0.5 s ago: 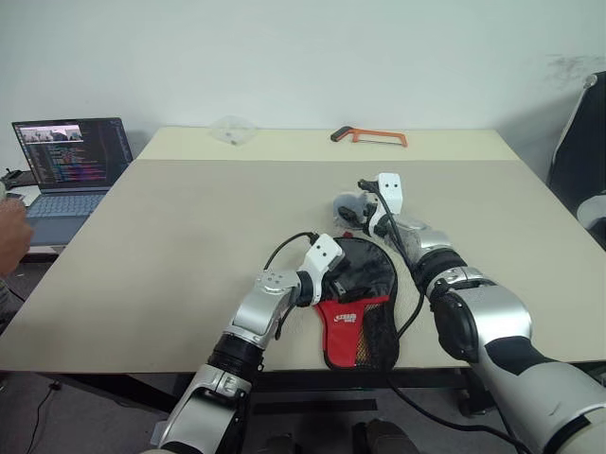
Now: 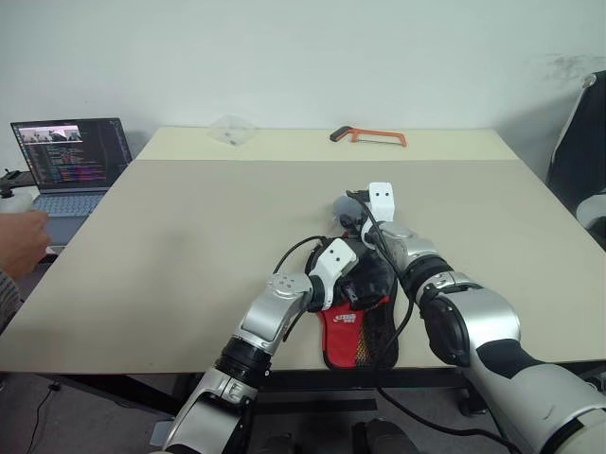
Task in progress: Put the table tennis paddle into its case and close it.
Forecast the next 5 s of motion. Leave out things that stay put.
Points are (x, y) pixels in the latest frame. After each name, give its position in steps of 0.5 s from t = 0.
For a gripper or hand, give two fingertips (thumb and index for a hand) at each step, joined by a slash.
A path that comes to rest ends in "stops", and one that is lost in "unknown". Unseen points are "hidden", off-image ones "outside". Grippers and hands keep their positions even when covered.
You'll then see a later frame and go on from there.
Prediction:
blue-grey plush keychain: (349, 211) (357, 209) (364, 207) (385, 203) (396, 201) (411, 208) (432, 221) (445, 263) (448, 313) (440, 392) (430, 422)
red and black paddle case: (355, 301) (355, 301) (355, 301) (353, 301) (356, 302) (361, 303) (366, 304) (366, 305) (372, 306) (374, 310) (374, 311)
left gripper: (371, 281)/(381, 299) (375, 287)/(381, 301) (378, 292)/(381, 303) (372, 289)/(376, 297) (366, 279)/(371, 284) (367, 274)/(371, 278) (372, 275)/(375, 280) (374, 276)/(378, 281) (382, 276)/(385, 281) (386, 279)/(390, 284) (387, 278)/(391, 283)
right gripper: (349, 209)/(341, 219) (357, 206)/(349, 217) (365, 202)/(357, 215) (384, 198)/(377, 212) (395, 196)/(388, 211) (410, 202)/(403, 217) (432, 215)/(426, 229) (456, 254)/(453, 270) (461, 313)/(459, 329) (457, 393)/(456, 411) (447, 420)/(447, 438)
human hand: (1, 193)/(48, 216) (5, 189)/(64, 213) (9, 184)/(79, 210) (16, 186)/(92, 212) (26, 187)/(103, 216) (29, 209)/(110, 241) (12, 262)/(99, 286) outside outside outside outside

